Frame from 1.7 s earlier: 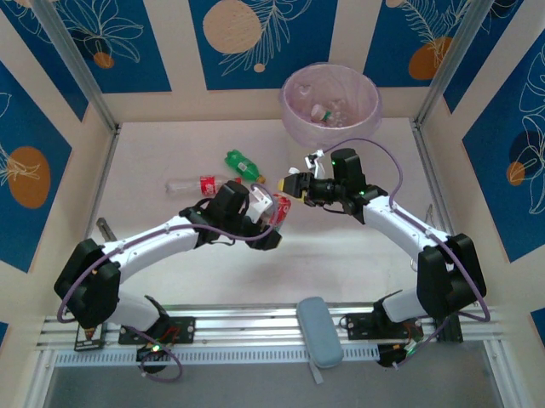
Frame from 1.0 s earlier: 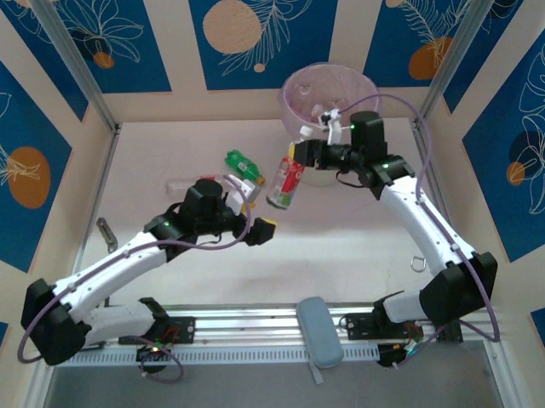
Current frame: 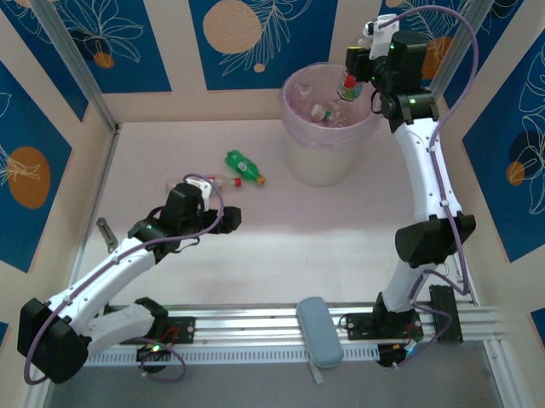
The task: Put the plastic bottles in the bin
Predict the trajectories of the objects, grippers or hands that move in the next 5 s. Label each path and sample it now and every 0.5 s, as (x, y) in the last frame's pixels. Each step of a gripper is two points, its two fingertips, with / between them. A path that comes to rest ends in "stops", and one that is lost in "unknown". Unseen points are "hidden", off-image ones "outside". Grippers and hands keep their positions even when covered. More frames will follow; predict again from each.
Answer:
white-capped bottle with red and green label: (356, 70) (349, 83) (341, 97) (336, 99) (334, 99) (333, 101) stops
robot's left gripper: (207, 207)/(235, 208) (204, 211)/(232, 211) (203, 212)/(231, 211) (202, 213)/(230, 212) (202, 214)/(230, 212) (201, 213)/(229, 212) (197, 210)/(226, 208) (184, 182)/(213, 179) (187, 196)/(206, 175) (197, 199)/(209, 174) (199, 197)/(207, 180)
robot's right gripper: (369, 46)/(387, 46) (353, 66)/(369, 62) (342, 74)/(355, 67) (324, 85)/(346, 73) (333, 65)/(353, 60) (322, 88)/(338, 86) (328, 71)/(352, 69) (339, 123)/(366, 124) (343, 164)/(368, 167) (345, 175)/(371, 178) (347, 184)/(373, 188)

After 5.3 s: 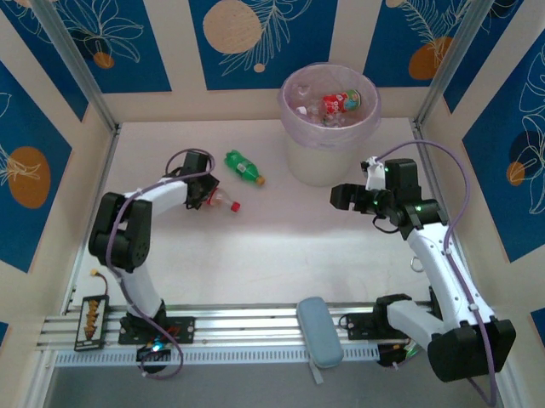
clear cola bottle with red cap: (208, 193) (233, 184) (244, 191) (255, 198) (266, 200) (274, 178) (303, 125) (349, 75) (351, 77) (343, 88) (341, 97)
green bottle with yellow cap: (244, 167) (243, 167) (239, 171) (236, 175) (232, 179) (228, 182) stops
robot's left gripper: (201, 195)/(211, 181) (232, 182)/(243, 178) (259, 189)/(268, 196) (270, 197)/(278, 205) (270, 195)/(279, 205) (255, 187)/(274, 203) (223, 192)/(248, 201) (219, 201)/(245, 205) (212, 203)/(238, 206) (210, 205)/(237, 208) (209, 207)/(236, 209)
robot's right gripper: (344, 189)/(368, 193) (314, 187)/(334, 191) (287, 171)/(303, 176) (269, 165)/(283, 168) (270, 164)/(280, 166) (277, 151)/(290, 151) (311, 92)/(328, 89) (378, 31)/(403, 30) (357, 48)/(378, 43) (344, 61)/(361, 53) (326, 80)/(348, 68)

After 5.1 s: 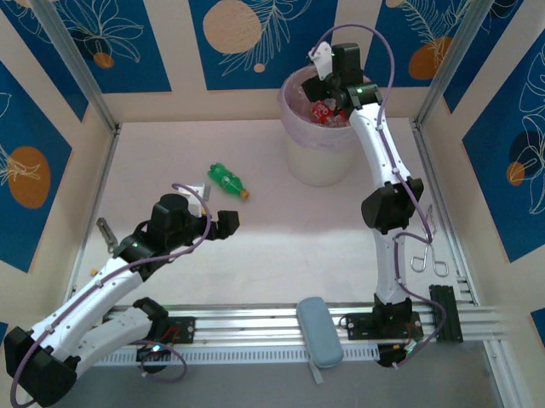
robot's left gripper: (209, 208)/(236, 210) (209, 210)/(236, 212) (209, 210)/(236, 212) (208, 211)/(235, 213) (209, 211)/(236, 213) (208, 211)/(235, 213) (210, 212)/(237, 213) (204, 204)/(233, 201) (205, 180)/(231, 168) (208, 179)/(226, 166) (215, 176)/(227, 167)
robot's right gripper: (323, 79)/(348, 67) (346, 59)/(370, 57) (337, 73)/(359, 72) (330, 81)/(352, 80) (338, 64)/(362, 65) (334, 77)/(352, 78) (323, 88)/(340, 89) (325, 83)/(345, 84) (345, 115)/(371, 115) (349, 170)/(374, 171) (339, 193)/(362, 196)

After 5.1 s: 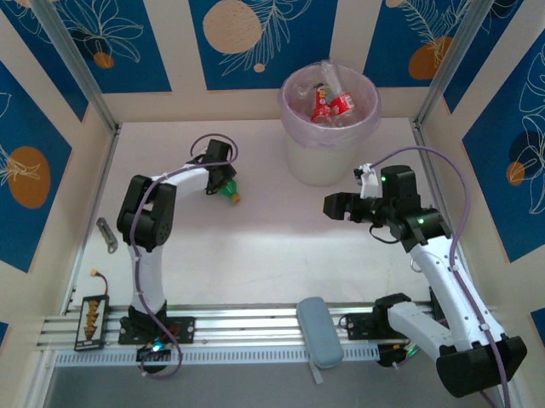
green bottle with yellow cap: (225, 183) (234, 185) (246, 190) (250, 187) (249, 185) (259, 180) (304, 117) (327, 82) (318, 93) (311, 105) (315, 109)
robot's left gripper: (216, 178)/(227, 168) (230, 175)/(239, 165) (246, 180)/(249, 171) (250, 177)/(253, 168) (248, 175)/(250, 166) (243, 175)/(246, 160) (217, 182)/(227, 169) (192, 209)/(214, 198) (191, 215)/(213, 204) (196, 215)/(218, 204) (190, 214)/(213, 203)
robot's right gripper: (333, 196)/(356, 199) (293, 196)/(312, 198) (259, 199)/(272, 200) (254, 196)/(265, 198) (254, 194)/(262, 196) (269, 190)/(276, 191) (315, 132)/(325, 131) (345, 97)/(356, 96) (332, 107)/(354, 102) (332, 84)/(353, 82) (318, 93)/(334, 91)

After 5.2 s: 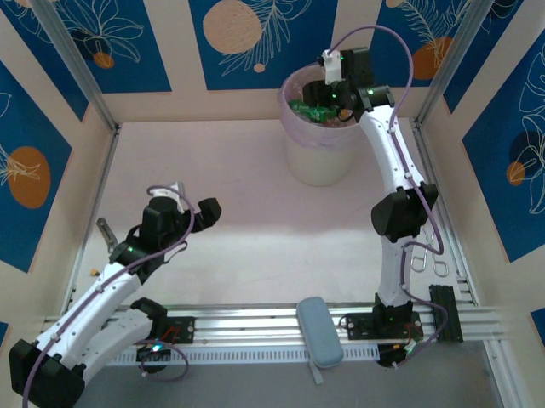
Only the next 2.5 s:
robot's left gripper: (187, 209)/(213, 199) (171, 193)/(204, 188) (157, 207)/(191, 203) (148, 210)/(180, 206) (158, 198)/(189, 197) (158, 194)/(188, 193)
robot's right gripper: (318, 87)/(337, 85) (323, 96)/(347, 92) (312, 189)/(335, 182) (347, 202)/(379, 204) (371, 192)/(400, 201) (363, 187)/(391, 194)

